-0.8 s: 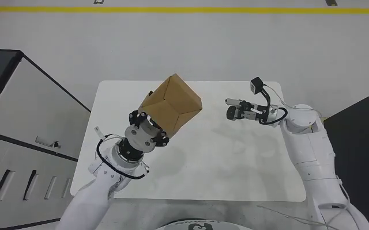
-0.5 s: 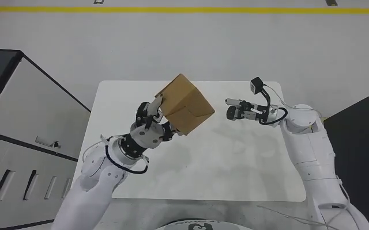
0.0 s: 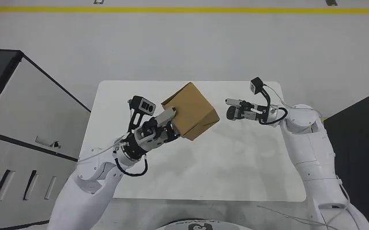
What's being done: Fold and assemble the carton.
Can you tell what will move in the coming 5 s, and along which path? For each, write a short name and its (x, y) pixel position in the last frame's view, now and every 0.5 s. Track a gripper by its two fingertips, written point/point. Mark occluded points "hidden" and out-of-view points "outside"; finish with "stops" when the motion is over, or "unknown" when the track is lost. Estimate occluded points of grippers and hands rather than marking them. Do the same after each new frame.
brown cardboard carton: (190, 111) (192, 121) (191, 131) (179, 144) (168, 138) (162, 118) (162, 123) (167, 130) (193, 134) (201, 131) (204, 131)
robot's left gripper: (192, 120)/(177, 110) (191, 118)/(181, 128) (191, 118)/(178, 131) (192, 143)/(157, 155) (180, 144)/(134, 150) (176, 114)/(140, 119) (176, 126)/(135, 132) (180, 128)/(141, 138) (196, 125)/(180, 146) (197, 118)/(193, 147) (199, 117)/(198, 149)

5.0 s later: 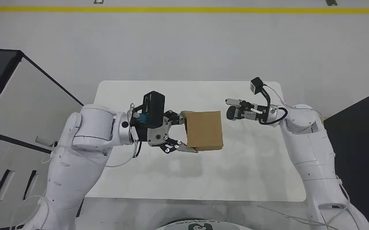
brown cardboard carton: (204, 131) (197, 124) (194, 128) (192, 132) stops
robot's left gripper: (199, 117)/(198, 149) (190, 113)/(193, 138) (190, 118)/(193, 142) (187, 126)/(189, 144) (188, 127)/(189, 145) (188, 128)/(190, 145) (189, 129)/(191, 145) (184, 124)/(187, 150) (178, 117)/(183, 144) (175, 115)/(181, 141) (162, 105)/(169, 133)

